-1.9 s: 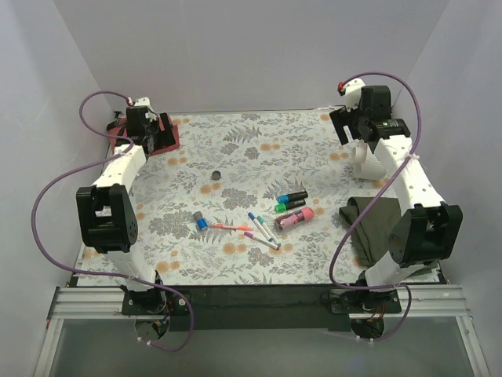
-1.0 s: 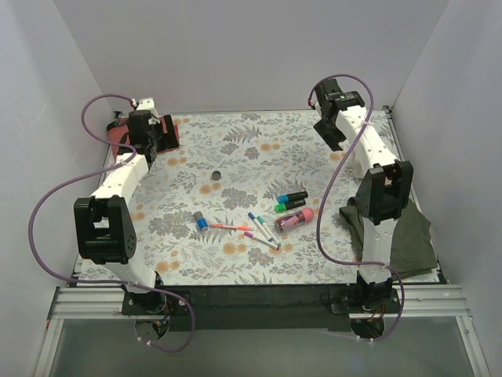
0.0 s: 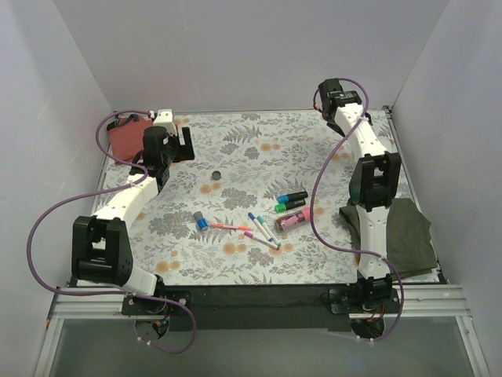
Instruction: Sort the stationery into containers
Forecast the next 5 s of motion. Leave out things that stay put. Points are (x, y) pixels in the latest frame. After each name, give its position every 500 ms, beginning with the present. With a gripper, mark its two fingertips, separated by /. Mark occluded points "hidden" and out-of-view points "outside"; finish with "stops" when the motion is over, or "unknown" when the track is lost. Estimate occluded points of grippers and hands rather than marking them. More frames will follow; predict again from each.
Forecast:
white round divided organizer: (369, 162) (371, 159) (372, 157) (373, 154) (373, 154) (349, 142) (308, 138) (281, 149) (279, 151) stops
robot's left gripper: (168, 147)/(192, 145) (169, 149)/(192, 147) (169, 152)/(192, 149) (168, 152)/(192, 149) (168, 153)/(192, 150) (169, 148)/(192, 146) (175, 146)/(197, 143) (179, 148)/(201, 146) (184, 149)/(206, 148) stops
robot's right gripper: (362, 137)/(372, 124) (362, 137)/(368, 127) (365, 135)/(369, 127) (366, 139)/(369, 133) (370, 135)/(370, 135) (366, 109)/(366, 109) (324, 126)/(324, 126) (298, 120)/(298, 120) (293, 131)/(293, 131) (285, 138)/(298, 127) (297, 136)/(312, 122)

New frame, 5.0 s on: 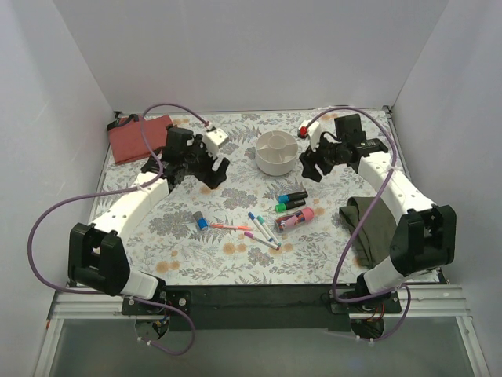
orange pen: (231, 227) (231, 227) (231, 227) (231, 227) (231, 227) (228, 222) (234, 181) (257, 147) (265, 121) (269, 131) (278, 135)
short blue and grey cylinder: (201, 221) (201, 221) (201, 221) (201, 221) (201, 221) (195, 221) (183, 218) hidden hidden (136, 208) hidden
robot's left gripper: (210, 163)/(227, 178) (234, 200)/(238, 217) (239, 215)/(240, 226) (246, 220)/(246, 227) (248, 224)/(249, 231) (249, 226)/(250, 229) (258, 160)/(259, 162) (268, 131)/(270, 132) (274, 98)/(275, 100) (275, 115)/(278, 117) (222, 108)/(225, 109)
robot's right gripper: (302, 175)/(311, 160) (300, 207)/(305, 190) (303, 208)/(309, 192) (305, 211)/(311, 196) (306, 212)/(312, 196) (308, 212)/(314, 196) (307, 203)/(314, 189) (305, 193)/(313, 179) (303, 185)/(311, 172) (303, 177)/(312, 164) (302, 178)/(310, 166)

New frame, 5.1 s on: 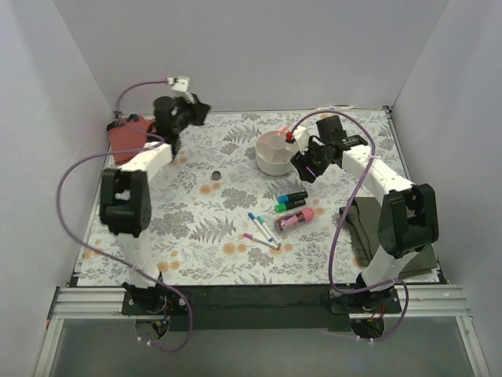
white marker with blue cap: (260, 227) (260, 227) (260, 227) (260, 227) (260, 227) (260, 227) (260, 227) (260, 227) (264, 222) (270, 174) (278, 139)
white marker with teal cap: (269, 231) (269, 231) (269, 231) (269, 231) (269, 231) (269, 231) (269, 231) (269, 231) (277, 221) stops
clear tube with pink cap: (294, 219) (294, 219) (294, 219) (294, 219) (294, 219) (294, 219) (294, 219) (295, 219) (303, 213) stops
robot's left gripper: (211, 107)/(213, 108) (125, 178)/(127, 178) (105, 204)/(113, 204) (109, 200)/(124, 202) (133, 213)/(147, 218) (133, 213)/(151, 219) (137, 211)/(154, 218) (139, 209)/(156, 216) (142, 208)/(158, 215) (145, 196)/(161, 203) (152, 190)/(168, 200)
robot's right gripper: (301, 178)/(310, 166) (297, 178)/(305, 166) (297, 176)/(304, 163) (296, 181)/(302, 167) (276, 224)/(277, 210) (250, 219)/(253, 208) (250, 214)/(255, 205) (249, 218)/(255, 208) (252, 214)/(252, 214) (249, 169)/(249, 169) (275, 119)/(275, 119)

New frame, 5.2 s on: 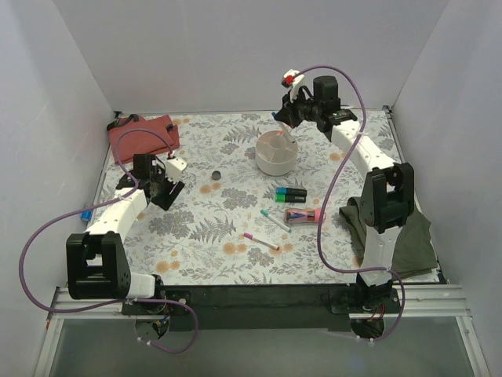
white marker with blue cap: (283, 128) (284, 122) (286, 115) (286, 121) (286, 128) (286, 135) (285, 141) stops
white marker with teal cap: (276, 221) (276, 221) (276, 221) (276, 221) (276, 221) (276, 221) (276, 221) (276, 221) (276, 221) (272, 204) (276, 180)
robot's left gripper: (156, 191)/(171, 202) (159, 200)/(172, 210) (160, 195)/(174, 203) (159, 194)/(173, 202) (159, 195)/(173, 202) (161, 189)/(175, 197) (164, 180)/(179, 186) (173, 186)/(188, 192) (177, 189)/(192, 196) (177, 189)/(191, 197) (175, 179)/(190, 187)
robot's right gripper: (276, 116)/(276, 116) (278, 109)/(278, 109) (286, 102)/(286, 102) (285, 108)/(285, 108) (282, 120)/(289, 116) (285, 118)/(295, 109) (255, 201)/(257, 191) (258, 218)/(261, 208) (263, 218)/(267, 209) (263, 207)/(263, 207) (282, 138)/(282, 138)

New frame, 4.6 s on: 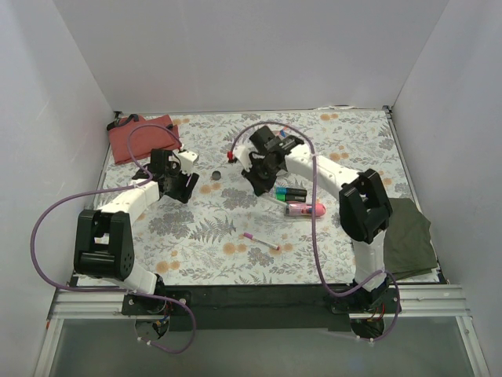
white marker with teal cap: (271, 199) (278, 175) (284, 150) (289, 132) (290, 136) stops
white marker with magenta cap: (261, 241) (261, 241) (261, 241) (261, 241) (261, 241) (261, 241) (261, 241) (261, 241) (262, 239) (283, 148) (289, 128)
robot's left gripper: (177, 189)/(191, 196) (177, 181)/(191, 188) (179, 179)/(192, 185) (178, 179)/(192, 185) (179, 179)/(192, 184) (178, 189)/(192, 194) (175, 181)/(190, 188) (177, 184)/(192, 191) (181, 185)/(195, 194) (183, 186)/(197, 194) (188, 184)/(201, 193)
robot's right gripper: (258, 193)/(258, 193) (282, 134)/(282, 134) (282, 114)/(282, 114) (284, 118)/(285, 118) (282, 125)/(289, 118) (256, 193)/(258, 183) (248, 235)/(250, 224) (247, 237)/(250, 226) (246, 234)/(246, 234) (267, 135)/(267, 135) (283, 112)/(283, 112)

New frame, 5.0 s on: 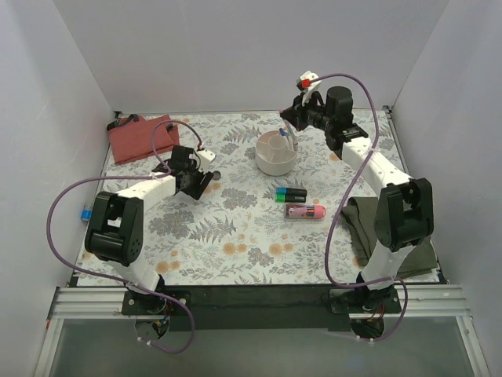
white marker with magenta cap: (289, 127) (289, 125) (288, 127) (287, 134) (287, 137) (286, 139) hidden (286, 139) stops
robot's left gripper: (188, 184)/(201, 193) (188, 183)/(201, 192) (187, 184)/(201, 192) (187, 184)/(201, 192) (188, 182)/(201, 190) (191, 168)/(205, 176) (190, 174)/(204, 181) stops
robot's right gripper: (283, 112)/(283, 112) (286, 108)/(286, 108) (284, 111)/(284, 111) (284, 119)/(284, 119) (284, 124)/(290, 120) (298, 145)/(304, 132) (271, 194)/(270, 185) (278, 201)/(277, 193) stops

